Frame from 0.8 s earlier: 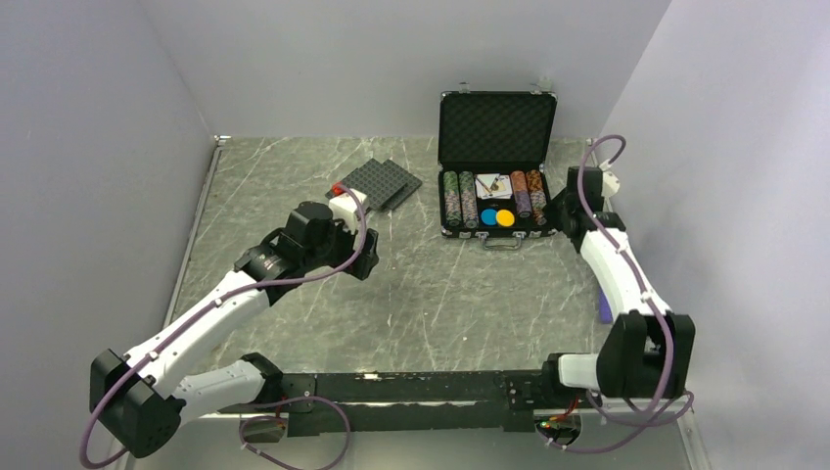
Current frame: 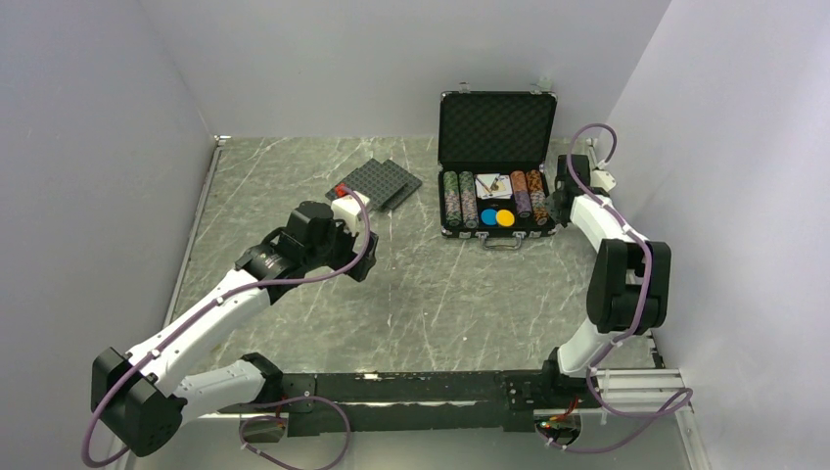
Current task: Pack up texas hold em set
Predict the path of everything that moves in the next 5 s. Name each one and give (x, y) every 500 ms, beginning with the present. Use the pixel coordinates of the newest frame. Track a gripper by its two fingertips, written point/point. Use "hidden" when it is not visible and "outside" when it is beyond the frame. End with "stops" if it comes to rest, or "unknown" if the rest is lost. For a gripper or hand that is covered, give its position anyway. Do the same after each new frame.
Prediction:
black poker set case: (497, 166) (497, 166) (497, 166) (497, 166) (497, 166) (497, 166) (497, 166) (497, 169) (498, 183) (498, 203) (498, 203)
robot's left gripper: (343, 241)/(375, 261) (343, 242)/(374, 262) (343, 242)/(374, 262) (340, 240)/(372, 259) (342, 238)/(373, 258) (342, 238)/(373, 259) (342, 238)/(373, 259) (342, 238)/(373, 258) (340, 236)/(372, 257) (341, 222)/(373, 243) (343, 213)/(376, 233)
robot's right gripper: (554, 214)/(554, 214) (547, 217)/(550, 220) (540, 190)/(553, 205) (503, 105)/(524, 113) (486, 86)/(505, 90) (493, 67)/(516, 70) (492, 91)/(517, 90) (496, 102)/(521, 99) (487, 145)/(511, 143) (518, 211)/(541, 217) (544, 227)/(548, 229)

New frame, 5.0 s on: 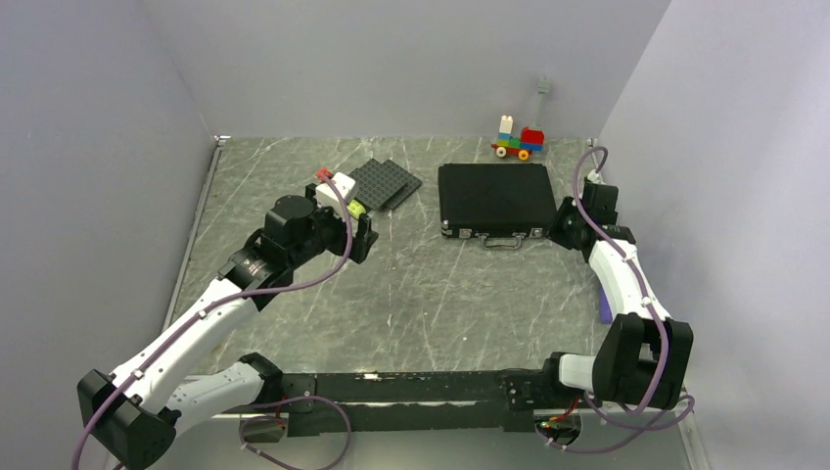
robot's right gripper: (544, 232)/(548, 235) (540, 228)/(542, 230) (538, 242)/(541, 243) (543, 238)/(546, 240) (542, 244)/(544, 246) (545, 221)/(547, 222) (538, 237)/(540, 238) (537, 246)/(539, 247) (488, 218)/(490, 219) (470, 224)/(471, 225) (465, 239)/(466, 239)

